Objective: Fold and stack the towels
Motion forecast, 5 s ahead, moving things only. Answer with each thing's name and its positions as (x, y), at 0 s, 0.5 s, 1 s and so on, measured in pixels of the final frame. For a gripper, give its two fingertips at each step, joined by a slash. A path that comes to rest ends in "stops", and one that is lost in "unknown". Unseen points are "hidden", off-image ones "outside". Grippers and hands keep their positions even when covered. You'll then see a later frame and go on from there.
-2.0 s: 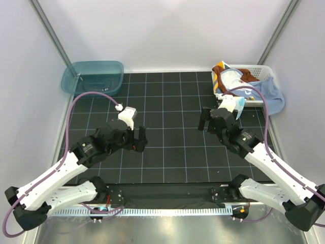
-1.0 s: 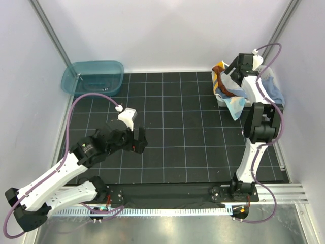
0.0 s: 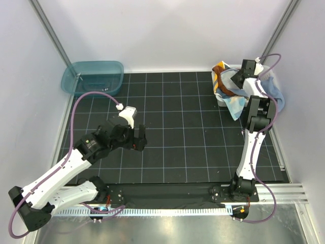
blue bear towel: (252, 88) (252, 88) (255, 79) (252, 71) (202, 67) (165, 123) (158, 143) stops
robot's left gripper: (129, 137)/(146, 141) (129, 136)/(146, 141) (129, 136)/(146, 140) (128, 136)/(146, 140) (117, 129)/(136, 130) (99, 111)/(119, 105) (121, 128)/(139, 123) (128, 113)/(141, 110) (131, 116)/(143, 113) (135, 114)/(141, 113) (140, 113)/(140, 113)
robot's right gripper: (233, 80)/(236, 84) (235, 81)/(235, 81) (243, 61)/(243, 61) (249, 43)/(249, 43) (199, 39)/(199, 39) (156, 146)/(156, 146) (170, 144)/(180, 143) (173, 114)/(181, 115) (172, 115)/(181, 115) (172, 113)/(178, 113) (175, 113)/(175, 113)

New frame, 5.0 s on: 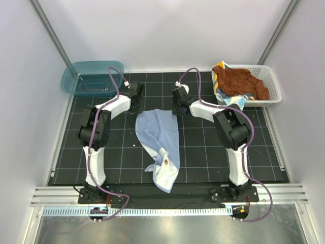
blue bear towel: (159, 145) (160, 139) (160, 137) (161, 135) (163, 133) (162, 125) (162, 117) (162, 117) (162, 122) (162, 129) (162, 131)
robot's left gripper: (140, 113)/(140, 113) (140, 103)/(140, 103) (133, 108)/(133, 108) (127, 101)/(127, 101) (138, 93)/(138, 93) (144, 84)/(144, 84) (140, 74)/(140, 74) (143, 86)/(143, 86) (141, 96)/(141, 96) (140, 110)/(140, 110) (139, 117)/(139, 117)
robot's right gripper: (175, 113)/(175, 113) (179, 105)/(179, 105) (185, 104)/(185, 104) (192, 100)/(192, 100) (195, 93)/(195, 93) (188, 85)/(188, 85) (182, 72)/(182, 72) (185, 87)/(185, 87) (187, 96)/(187, 96) (187, 109)/(187, 109) (187, 119)/(187, 119)

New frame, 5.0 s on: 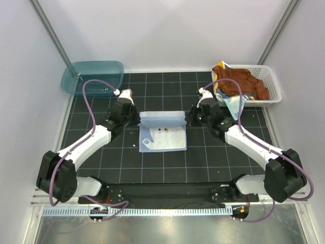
robot's left gripper: (139, 117)/(139, 117) (141, 131)/(141, 131) (141, 135)/(141, 135) (135, 138)/(141, 137) (136, 132)/(142, 131) (139, 121)/(145, 120) (132, 118)/(138, 117) (129, 114)/(136, 112) (132, 110)/(141, 109) (133, 115)/(143, 114) (135, 115)/(143, 114)
robot's right gripper: (187, 119)/(187, 119) (187, 133)/(187, 133) (187, 135)/(187, 135) (187, 138)/(192, 138) (184, 132)/(189, 133) (183, 117)/(188, 118) (184, 116)/(188, 117) (183, 115)/(188, 116) (182, 114)/(187, 115) stops

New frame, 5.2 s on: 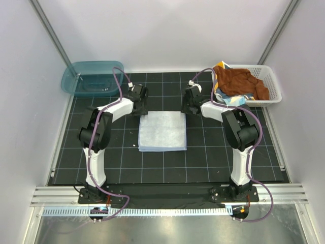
robot's left gripper: (136, 114)/(144, 114) (137, 114)/(144, 113) (137, 115)/(144, 113) (137, 114)/(145, 113) (140, 114)/(146, 112) (142, 112)/(145, 112) (143, 111)/(144, 111) (144, 111)/(144, 111) (143, 109)/(143, 109) (142, 113)/(142, 113) (142, 115)/(142, 115)

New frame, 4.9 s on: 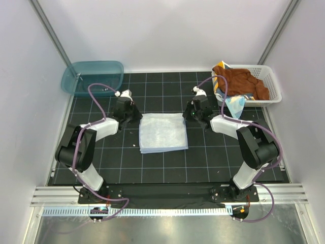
robot's right gripper: (184, 115)/(184, 115) (180, 108)/(185, 109) (181, 110)/(187, 110) (182, 111)/(187, 112) (181, 111)/(185, 111) (183, 111)/(184, 111) stops

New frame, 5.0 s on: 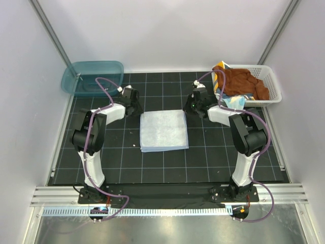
blue bear towel: (164, 131) (164, 130) (164, 130) (164, 129) (164, 129) (164, 132) (164, 135) stops
robot's left gripper: (140, 113)/(143, 112) (142, 113)/(142, 113) (143, 111)/(143, 111) (143, 109)/(143, 109) (142, 110)/(142, 110) (141, 116)/(141, 116) (141, 128)/(141, 128) (139, 132)/(139, 132) (138, 137)/(140, 137) (134, 133)/(138, 131) (140, 142)/(142, 142)
robot's right gripper: (184, 109)/(185, 109) (184, 109)/(185, 109) (184, 109)/(185, 109) (184, 109)/(185, 109) (186, 109)/(187, 109) (188, 114)/(188, 114) (186, 128)/(186, 128) (188, 133)/(188, 133) (187, 139)/(190, 139) (187, 137)/(192, 138) (187, 143)/(190, 144)

